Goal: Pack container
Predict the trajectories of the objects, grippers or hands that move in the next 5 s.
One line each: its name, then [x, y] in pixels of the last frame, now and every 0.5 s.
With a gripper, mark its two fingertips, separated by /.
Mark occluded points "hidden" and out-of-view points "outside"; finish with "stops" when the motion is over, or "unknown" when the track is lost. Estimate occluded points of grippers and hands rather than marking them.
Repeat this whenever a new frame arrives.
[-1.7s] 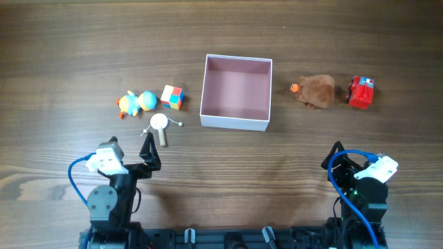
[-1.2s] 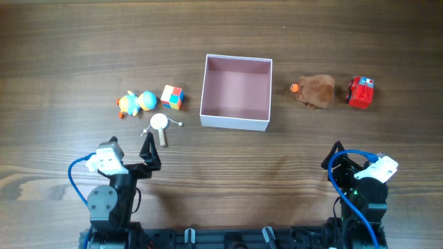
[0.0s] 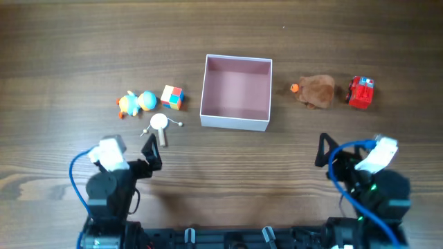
brown plush animal: [315, 91] [315, 91] [315, 91] [315, 91] [314, 92] [281, 79] [242, 72] [224, 81] [224, 75] [226, 64] [226, 72]
robot's left gripper: [120, 140]/[152, 135] [106, 93]/[142, 84] [101, 90]/[135, 80] stops
robot's right gripper: [324, 133]/[355, 142] [325, 95]/[361, 106] [314, 79]/[349, 83] [307, 81]/[337, 84] [312, 89]/[316, 89] [308, 68]/[313, 68] [234, 69]/[240, 69] [223, 82]/[229, 83] [216, 77]/[237, 76] [220, 56]/[242, 52] [220, 73]/[238, 70]

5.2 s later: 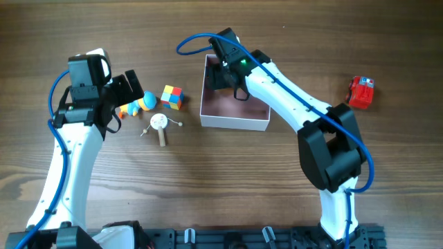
red toy truck: [361, 92] [361, 92] [361, 92] [360, 92] [359, 92] [358, 93] [299, 63] [262, 70] [256, 79] [255, 85] [255, 85]
robot's right gripper: [212, 77]/[242, 72] [221, 68]/[254, 64] [351, 48]/[387, 66] [361, 79]/[393, 96] [347, 91]/[371, 102] [351, 96]/[364, 102] [294, 65]/[310, 66] [250, 79]/[264, 80] [249, 81]/[265, 83] [247, 79]/[268, 80] [235, 74]/[253, 73]

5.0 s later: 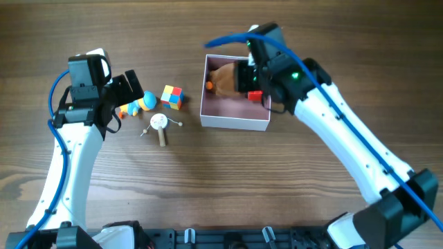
robot's left gripper: [101, 91]/[135, 80] [109, 93]/[141, 81] [135, 85]/[169, 80] [157, 88]/[180, 93] [160, 95]/[182, 101] [164, 97]/[180, 101] [163, 99]/[177, 103] [206, 79]/[221, 85] [244, 102]/[259, 104] [248, 114]/[263, 116] [250, 104]/[273, 106]
robot's right gripper: [235, 74]/[253, 73] [317, 56]/[348, 67] [374, 71]/[409, 97] [365, 73]/[400, 97] stops

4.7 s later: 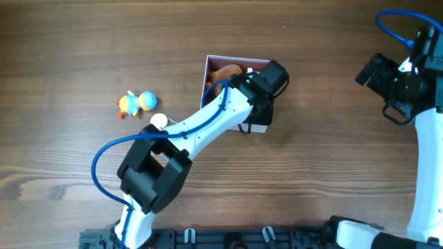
blue and orange toy duck: [136, 103] [136, 103] [136, 103] [136, 103] [137, 104] [137, 105] [136, 109] [186, 83] [218, 100] [225, 107] [226, 109]
robot's left gripper: [248, 114]/[263, 116] [247, 100]/[272, 103] [139, 79]/[171, 75] [119, 89]/[146, 84] [141, 98]/[164, 96] [144, 104]/[160, 103] [148, 109]/[149, 109] [195, 78]/[196, 78] [232, 91]/[233, 91] [228, 103]/[232, 103] [218, 93]/[244, 96]

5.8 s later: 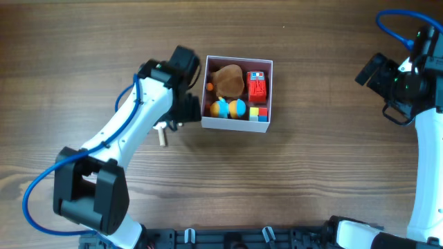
white wooden rattle drum: [160, 127] hidden [160, 127] [160, 127] [170, 89] [217, 66] hidden hidden [246, 101] stops
robot's left gripper: [159, 120]/[191, 117] [155, 140]/[181, 134] [158, 140]/[173, 137] [163, 135]/[165, 135] [162, 123]/[164, 123] [229, 80]/[231, 81] [231, 99]/[246, 104] [214, 77]/[246, 84] [96, 55]/[138, 43] [81, 58]/[122, 44] [82, 58]/[123, 44]
robot's right gripper: [364, 74]/[398, 97] [364, 74]/[398, 97] [364, 74]/[398, 97] [364, 74]/[398, 97] [364, 74]/[398, 97] [364, 74]/[398, 97] [364, 74]/[398, 97] [364, 74]/[398, 97] [364, 74]/[398, 97] [358, 74]/[394, 96] [370, 84]/[419, 95]

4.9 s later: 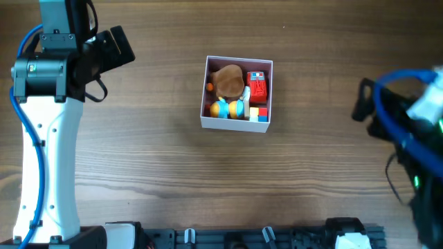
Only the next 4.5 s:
robot's left gripper: [82, 58]/[123, 44] [82, 58]/[123, 44] [82, 58]/[123, 44] [82, 58]/[123, 44] [82, 58]/[123, 44] [54, 68]/[101, 51] [100, 136]/[136, 126] [110, 142]/[143, 134] [110, 139]/[143, 132] [88, 132]/[123, 122]
robot's right gripper: [364, 81]/[410, 95] [328, 132]/[370, 132] [314, 144]/[351, 143] stops

